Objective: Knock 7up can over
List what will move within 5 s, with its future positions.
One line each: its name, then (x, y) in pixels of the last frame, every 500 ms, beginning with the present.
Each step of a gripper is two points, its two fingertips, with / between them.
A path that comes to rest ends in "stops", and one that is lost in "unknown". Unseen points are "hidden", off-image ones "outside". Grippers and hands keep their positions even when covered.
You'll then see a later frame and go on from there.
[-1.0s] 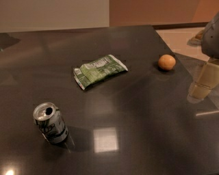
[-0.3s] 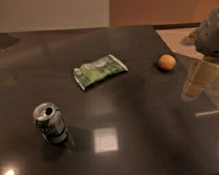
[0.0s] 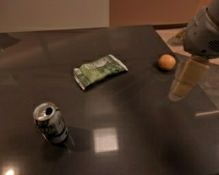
robot gripper: (173, 98)/(169, 42) (152, 104)/(146, 47) (129, 115)/(123, 55) (108, 133)/(104, 68) (92, 148)/(91, 77) (78, 155)/(80, 83) (66, 149)/(73, 82) (57, 149)/(66, 83) (49, 153)/(59, 86) (46, 142)/(53, 96) (44, 129)/(50, 101)

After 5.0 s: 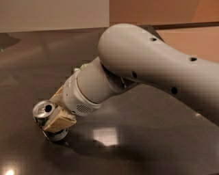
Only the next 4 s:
silver and green 7up can: (51, 121) (63, 111) (78, 105) (95, 102) (111, 98) (114, 104) (116, 108) (116, 108) (113, 106)
robot gripper: (44, 129)/(50, 101) (57, 118)/(62, 92) (74, 113)/(76, 89) (93, 112)/(91, 89) (111, 110)/(107, 89) (115, 116)/(111, 95) (117, 119)/(113, 98) (117, 118)/(113, 98) (114, 117)/(111, 97)

